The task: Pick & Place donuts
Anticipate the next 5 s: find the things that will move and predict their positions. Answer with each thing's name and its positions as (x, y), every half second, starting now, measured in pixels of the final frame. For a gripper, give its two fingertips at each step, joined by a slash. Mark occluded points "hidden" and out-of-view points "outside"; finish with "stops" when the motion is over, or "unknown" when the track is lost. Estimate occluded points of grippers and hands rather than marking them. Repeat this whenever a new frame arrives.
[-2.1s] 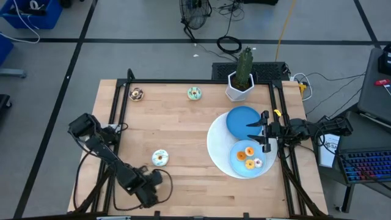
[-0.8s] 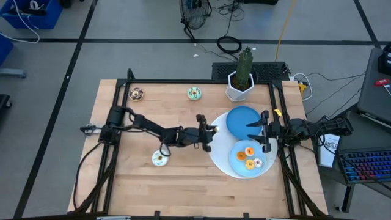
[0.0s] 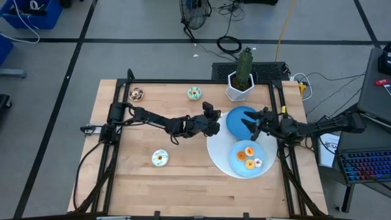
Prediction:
small orange and white donut: (219, 115) (219, 115) (219, 115) (218, 115) hidden (229, 131) (242, 158) (243, 167) stops
robot's left gripper: (220, 110)/(220, 112) (220, 111)/(220, 113) (219, 111)/(218, 113) (218, 111)/(218, 113) (218, 115)/(218, 117) (214, 133)/(214, 136) (207, 134)/(207, 136) (207, 134)/(208, 136) (202, 133)/(202, 136) (166, 103)/(168, 105) (164, 100)/(166, 102)
robot's right gripper: (241, 119)/(244, 113) (227, 120)/(230, 115) (215, 118)/(218, 112) (215, 115)/(217, 111) (217, 115)/(217, 114) (229, 128)/(229, 128) (242, 159)/(242, 159) (242, 166)/(242, 162) (242, 162)/(240, 154) (248, 129)/(249, 120) (250, 121)/(253, 114)

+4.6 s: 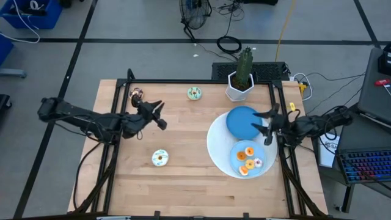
chocolate-iced donut with orange underside: (136, 94) (136, 94) (136, 94) (136, 94) hidden (136, 94) (136, 94) hidden hidden hidden (209, 135)
robot's left gripper: (163, 100)/(165, 102) (164, 99)/(166, 101) (167, 101)/(169, 103) (163, 97)/(165, 99) (150, 95)/(152, 95) (138, 93)/(148, 95) (135, 95)/(144, 98) (138, 98)/(143, 100) (144, 98)/(144, 98) (180, 105)/(180, 105) (202, 136)/(202, 137)
robot's right gripper: (251, 122)/(253, 114) (249, 122)/(252, 115) (247, 133)/(247, 124) (248, 136)/(247, 128) (247, 134)/(247, 126) stops

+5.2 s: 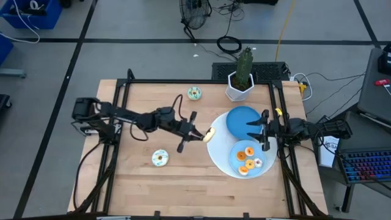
chocolate-iced donut with orange underside: (209, 135) (210, 138) (210, 139) (210, 139) (210, 138) (218, 130) (226, 126) (234, 122) (238, 122) (235, 124) (237, 121)
robot's left gripper: (206, 139)/(206, 139) (208, 141)/(208, 142) (207, 143)/(207, 143) (207, 142)/(207, 143) (207, 143)/(207, 143) (209, 139)/(206, 144) (209, 136)/(207, 142) (209, 136)/(207, 142) (209, 137)/(207, 143) (209, 137)/(207, 143) (208, 120)/(209, 125)
robot's right gripper: (247, 132)/(247, 123) (247, 124)/(248, 117) (234, 130)/(235, 123) (217, 139)/(216, 129) (207, 140)/(207, 130) (216, 126)/(216, 126) (241, 114)/(241, 114) (243, 117)/(245, 114) (240, 118)/(248, 110) (239, 126)/(246, 118) (228, 126)/(233, 117)

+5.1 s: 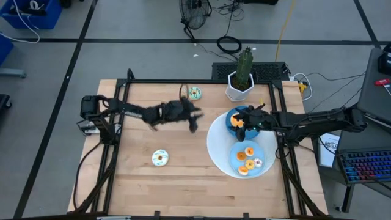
green-iced donut: (194, 94) (194, 94) (194, 94) hidden hidden hidden hidden (210, 110) (213, 119) stops
robot's left gripper: (203, 110)/(205, 114) (194, 88)/(196, 92) (190, 92)/(195, 96) (191, 90)/(199, 98) (192, 92)/(199, 98) (196, 97)/(196, 97) (202, 98)/(203, 99) (208, 117)/(208, 117) (210, 121)/(210, 122) stops
robot's right gripper: (228, 126)/(233, 117) (227, 127)/(231, 118) (226, 127)/(231, 117) (226, 127)/(231, 117) (226, 127)/(231, 117) (226, 127)/(231, 117) (225, 126)/(229, 116) (225, 126)/(226, 115) (218, 119)/(219, 110) (214, 126)/(214, 118) (215, 119)/(216, 115)

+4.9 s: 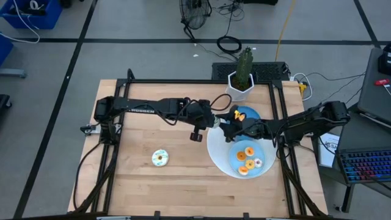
green-iced donut: (214, 121) (217, 116) (228, 108) (240, 105) (241, 108) (244, 108) (245, 110) (245, 115) (247, 117) stops
robot's left gripper: (211, 123)/(211, 123) (213, 121)/(213, 123) (204, 114)/(204, 117) (192, 117)/(192, 119) (161, 112)/(161, 113) (152, 115)/(152, 117) stops
robot's right gripper: (215, 121)/(216, 115) (217, 116)/(217, 116) (233, 106)/(233, 106) (247, 104)/(247, 104) (247, 107)/(247, 107) (250, 105)/(250, 105) (250, 109)/(250, 109) (251, 115)/(251, 115) (254, 115)/(254, 115) (256, 112)/(257, 112) (255, 117)/(260, 114)

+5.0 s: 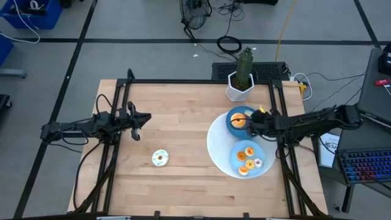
robot's right gripper: (255, 117)/(260, 114) (253, 125)/(260, 120) (250, 126)/(257, 121) (250, 120)/(256, 116) (243, 123)/(248, 118) (233, 125)/(234, 118) (236, 139)/(234, 131) (241, 142)/(239, 134) (244, 133)/(243, 125) stops

